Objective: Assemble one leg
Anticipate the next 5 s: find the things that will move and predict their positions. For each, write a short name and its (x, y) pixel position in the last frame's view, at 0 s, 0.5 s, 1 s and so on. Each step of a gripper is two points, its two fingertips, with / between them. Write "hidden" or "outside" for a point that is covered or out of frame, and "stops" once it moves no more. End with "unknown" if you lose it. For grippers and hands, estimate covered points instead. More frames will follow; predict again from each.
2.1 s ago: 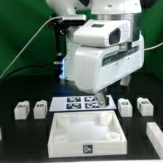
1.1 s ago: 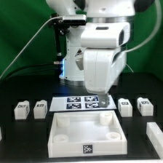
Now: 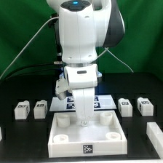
white square tabletop: (87, 134) (87, 133) (88, 133) (90, 135) (107, 143) (121, 147) stops
gripper: (84, 124)/(82, 112) (83, 120)/(83, 116) (83, 119)/(83, 117) (84, 119)/(84, 118) (100, 126)/(100, 125) (112, 130)/(112, 129) (112, 132)/(110, 127) (113, 136)/(109, 124) (112, 136)/(109, 124) (121, 118)/(123, 108) (139, 105)/(155, 98)

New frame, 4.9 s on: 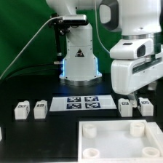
white table leg with tags: (145, 107) (145, 107) (145, 107) (145, 107) (145, 107) (145, 107) (147, 107) (148, 106) (148, 106) (148, 91) (146, 82)
gripper: (138, 106)/(152, 98) (138, 104)/(161, 98) (142, 102)/outside (139, 101)/(162, 99) (140, 101)/outside (140, 106)/(162, 104) (141, 107)/(158, 106) (145, 107)/(154, 106) (145, 107)/(154, 106) (143, 90)/(154, 88) (138, 74)/(150, 73)

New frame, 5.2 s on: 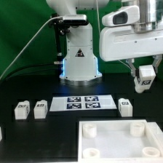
white table leg with tags: (145, 78) (150, 74) (152, 83) (149, 111) (151, 125) (153, 131) (153, 134) (152, 135) (150, 134) stops
gripper: (139, 77)/(151, 75) (143, 68)/(159, 65) (143, 70)/(158, 67) (140, 101)/(156, 99) (143, 119)/(158, 116) (144, 124)/(160, 121) (143, 129)/(158, 127) (143, 130)/(158, 128) (133, 133)/outside (133, 133)/outside (136, 128)/outside

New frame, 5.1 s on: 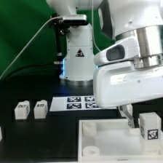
white table leg with tags: (150, 134) (150, 134) (150, 134) (151, 135) (151, 136) (151, 137) stops
gripper: (138, 128)/outside (135, 132)/outside (142, 133)/(162, 128) (143, 132)/(160, 132) (144, 131)/(154, 136) (143, 128)/(155, 138) (138, 129)/outside (132, 133)/outside (141, 132)/(158, 131) (144, 131)/(157, 136) (152, 131)/(153, 138)

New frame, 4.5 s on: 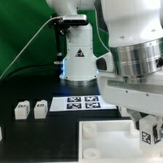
gripper: (144, 131)/(157, 136) (152, 131)/(153, 138) (143, 129)/outside (136, 132)/outside (140, 132)/outside (147, 131)/(157, 137) (149, 131)/(157, 138) (139, 132)/outside (139, 133)/outside (141, 134)/outside (142, 133)/(158, 135)

